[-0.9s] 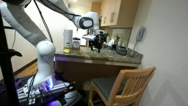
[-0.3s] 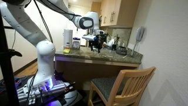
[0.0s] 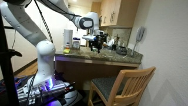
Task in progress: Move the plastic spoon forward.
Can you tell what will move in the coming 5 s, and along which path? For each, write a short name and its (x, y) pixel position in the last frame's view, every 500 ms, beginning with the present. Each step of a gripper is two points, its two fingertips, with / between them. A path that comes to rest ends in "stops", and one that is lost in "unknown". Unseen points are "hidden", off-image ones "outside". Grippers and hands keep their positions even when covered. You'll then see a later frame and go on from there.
white plastic spoon: (107, 56) (107, 56) (107, 56) (107, 56) (107, 56) (107, 56) (107, 56) (107, 56) (107, 56) (107, 56) (100, 54)
gripper: (99, 53)/(92, 51) (97, 50)/(92, 48) (99, 51)/(95, 49) (100, 52)/(96, 50) (103, 54)/(100, 51) (105, 55)/(102, 52) (105, 56)/(103, 54) (106, 57)/(105, 55) (107, 56)/(106, 56) (106, 56)/(106, 56) (100, 54)/(99, 54)

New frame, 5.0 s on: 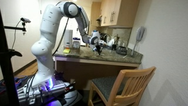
white plastic spoon: (100, 54) (95, 54) (91, 53) (90, 52) (88, 48) (88, 48) (89, 48) (89, 49) stops
gripper: (100, 54)/(99, 54) (95, 54)/(95, 54) (91, 53)/(90, 53) (89, 52)/(89, 52) (88, 49)/(88, 49) (89, 48)/(89, 48) (89, 48)/(88, 48) (90, 49)/(89, 49) (89, 50)/(88, 50) (91, 50)/(89, 49) (91, 46)/(87, 44)

